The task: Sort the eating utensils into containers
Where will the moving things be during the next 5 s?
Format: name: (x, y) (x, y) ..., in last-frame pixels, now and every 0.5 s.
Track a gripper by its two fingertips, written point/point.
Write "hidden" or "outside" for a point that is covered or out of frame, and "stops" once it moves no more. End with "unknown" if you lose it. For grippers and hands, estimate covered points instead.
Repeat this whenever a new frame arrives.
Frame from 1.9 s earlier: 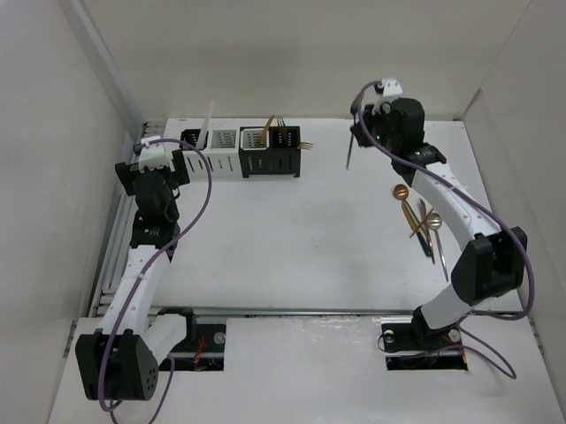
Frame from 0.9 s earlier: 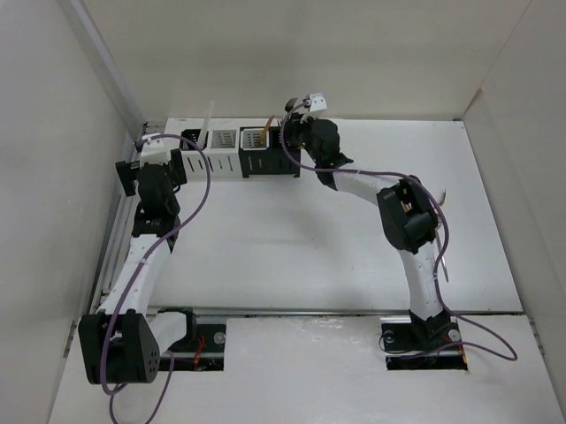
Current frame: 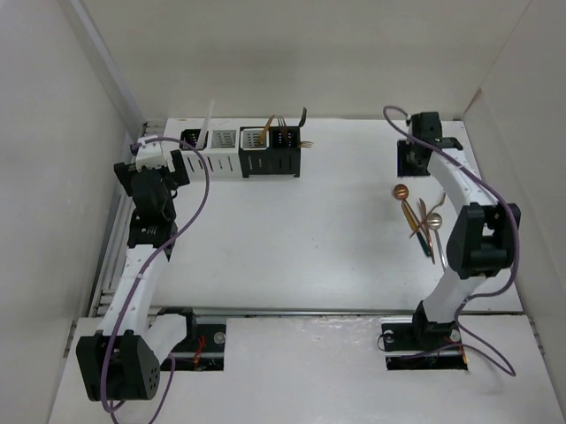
copper spoon: (411, 210) (411, 210) (411, 210) (411, 210) (412, 209) (410, 187) (332, 145) (252, 149) (243, 157) stops
robot's left gripper: (136, 169)/(173, 161) (135, 175)/(172, 166) (135, 178)/(171, 169) (136, 178)/(172, 170) (134, 176)/(171, 167) (155, 166)/(192, 169) (213, 159)/(238, 178) (222, 144)/(244, 168) (228, 131)/(245, 150) (239, 142)/(246, 148) (243, 144)/(245, 145)
robot's right gripper: (400, 175)/(412, 174) (408, 216)/(415, 215) (412, 210)/(416, 209) (413, 210)/(418, 209) (415, 211)/(418, 211) (414, 192)/(414, 192) (299, 133)/(299, 133) (245, 151)/(245, 151) (239, 160)/(239, 160) (235, 165)/(235, 165) (229, 177)/(243, 153)

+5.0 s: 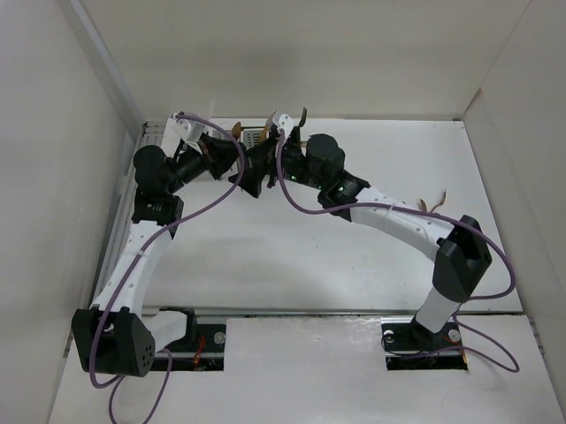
copper spoon: (239, 156) (221, 120) (224, 115) (225, 128) (232, 129) stops
copper knife: (427, 231) (427, 231) (427, 231) (427, 231) (427, 231) (428, 231) (430, 219) (369, 127) (270, 98) (256, 134) hidden
gold knife with dark green handle: hidden (417, 229) (417, 229) (417, 229) (417, 229) (417, 229) (405, 228) stops
robot's left gripper: (243, 144)/(245, 145) (227, 108)/(229, 109) (226, 104)/(228, 105) (211, 117)/(231, 121) (183, 122)/(209, 124) (179, 137)/(206, 138) (178, 137)/(205, 138) (192, 140)/(217, 145) (187, 144)/(213, 149) (179, 144)/(207, 148) (180, 146)/(207, 149)
robot's right gripper: (229, 177)/(244, 153) (288, 132)/(310, 117) (334, 122)/(359, 115) (419, 152)/(430, 154) (428, 221)/(436, 223) (424, 229)/(432, 231) (429, 224)/(429, 224) (359, 110)/(359, 110) (259, 100)/(259, 100) (247, 131)/(259, 123) (309, 90)/(337, 80)

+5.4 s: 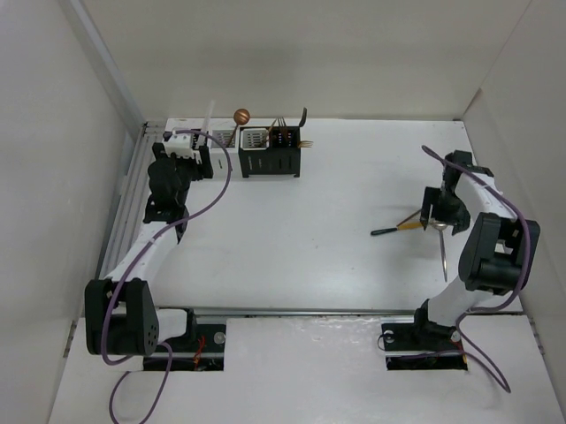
silver spoon: (442, 245) (442, 245) (449, 236) (397, 177) (294, 141) (242, 146) (233, 148) (230, 148) (226, 136) (227, 122) (225, 115)
robot's left gripper: (179, 150)/(207, 152) (172, 152)/(200, 153) (172, 153)/(199, 153) (194, 148)/(219, 155) (228, 147)/(247, 168) (228, 147)/(244, 163) (228, 143)/(241, 155) (233, 149)/(235, 151) (226, 137)/(228, 139) (229, 120)/(231, 121) (227, 114)/(229, 115)
robot's right gripper: (426, 228)/(452, 232) (432, 240)/(447, 243) (444, 242)/(444, 242) (441, 154)/(441, 154) (279, 133)/(279, 133) (232, 144)/(232, 144) (229, 149)/(229, 149) (227, 146)/(227, 146) (229, 145)/(247, 127) (291, 128)/(313, 119) (335, 136)/(361, 135)

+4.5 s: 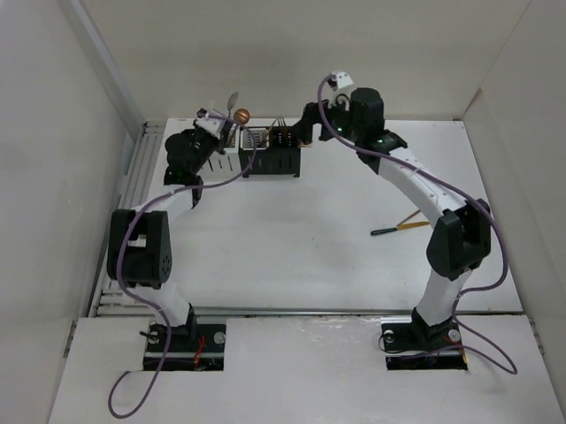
copper fork: (423, 208) (423, 208) (423, 208) (423, 208) (425, 205) (421, 191) (383, 129) (324, 116) (290, 119) (271, 130) (271, 131)
gold knife with dark green handle: (402, 228) (402, 228) (402, 228) (402, 228) (420, 249) (436, 266) (440, 270) stops
robot's left gripper: (229, 120)/(231, 121) (227, 114)/(229, 115) (214, 126)/(235, 134) (206, 119)/(229, 127) (207, 123)/(230, 131) (207, 120)/(230, 128) (208, 117)/(232, 127) (204, 124)/(228, 133) stops
robot's right gripper: (291, 128)/(313, 119) (335, 136)/(361, 135) (412, 181)/(433, 196) (416, 202)/(435, 215) (428, 201)/(428, 201) (424, 192)/(424, 192) (383, 117)/(383, 117) (296, 82)/(296, 82) (286, 115)/(287, 115) (330, 100)/(353, 97) (420, 209)/(425, 239)

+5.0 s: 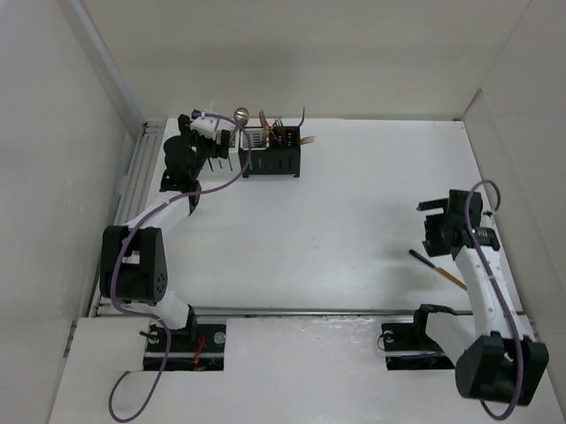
gold knife with dark green handle: (440, 270) (440, 270) (445, 256) (440, 204) (363, 123) (271, 105) (259, 111) (255, 118) (255, 118) (254, 116) (252, 128)
robot's left gripper: (203, 122)/(228, 131) (197, 130)/(222, 138) (194, 125)/(220, 133) (194, 125)/(220, 133) (209, 123)/(233, 135) (253, 126)/(265, 150) (257, 121)/(268, 138) (264, 125)/(265, 126) (263, 121)/(264, 122) (256, 111)/(258, 112) (256, 118)/(258, 120)
robot's right gripper: (420, 209)/(425, 239) (421, 243)/(418, 262) (420, 251)/(419, 254) (418, 221)/(420, 224) (362, 160)/(365, 161) (280, 135)/(282, 134) (268, 143)/(270, 141) (263, 148)/(265, 145) (262, 145)/(265, 141) (264, 126)/(280, 111) (303, 114)/(325, 104)

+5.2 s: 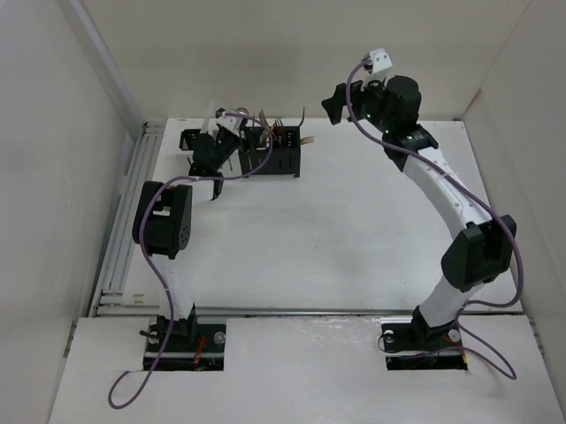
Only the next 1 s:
gold knife with dark green handle: (251, 138) (264, 141) (264, 141)
robot's left gripper: (248, 117)/(262, 126) (177, 81)/(210, 85) (74, 163)/(108, 143)
robot's right gripper: (322, 101)/(349, 91) (370, 99)/(401, 97) (396, 129)/(426, 138)

